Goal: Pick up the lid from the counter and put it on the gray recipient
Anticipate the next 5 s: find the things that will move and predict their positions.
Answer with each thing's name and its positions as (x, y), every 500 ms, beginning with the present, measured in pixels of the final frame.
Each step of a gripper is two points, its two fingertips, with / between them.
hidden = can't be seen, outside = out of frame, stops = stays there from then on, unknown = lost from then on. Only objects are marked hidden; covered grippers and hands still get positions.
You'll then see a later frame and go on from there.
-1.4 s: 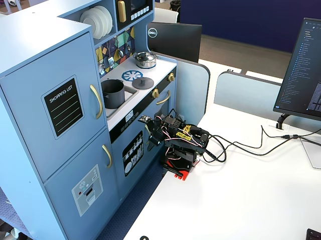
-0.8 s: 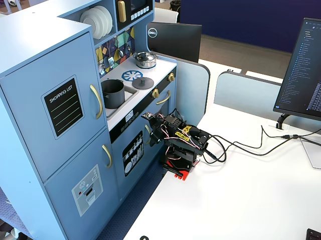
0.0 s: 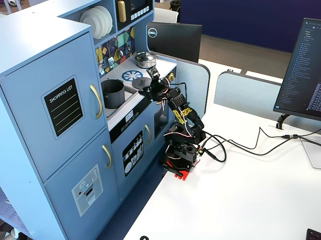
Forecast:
gray round lid: (143, 83) (143, 83) (143, 83) (143, 83) (143, 83) (143, 82) (141, 79) (129, 70) (117, 77) (114, 82) (112, 85)
black robot gripper: (138, 91)/(141, 89) (139, 78)/(148, 74) (140, 79)/(152, 76) (137, 81)/(149, 78) (136, 82)/(147, 79) (139, 81)/(144, 79) (138, 77)/(141, 76) (125, 68)/(128, 66) (113, 75)/(116, 74) (109, 81)/(111, 79) (106, 85)/(109, 82)

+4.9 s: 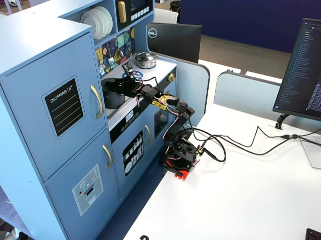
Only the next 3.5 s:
black robot gripper: (106, 85)/(108, 83) (105, 86)/(112, 81) (104, 88)/(115, 79) (126, 96)/(129, 91) (139, 132)/(140, 130) (145, 144)/(146, 142) (148, 151)/(149, 149) (148, 151)/(149, 149)

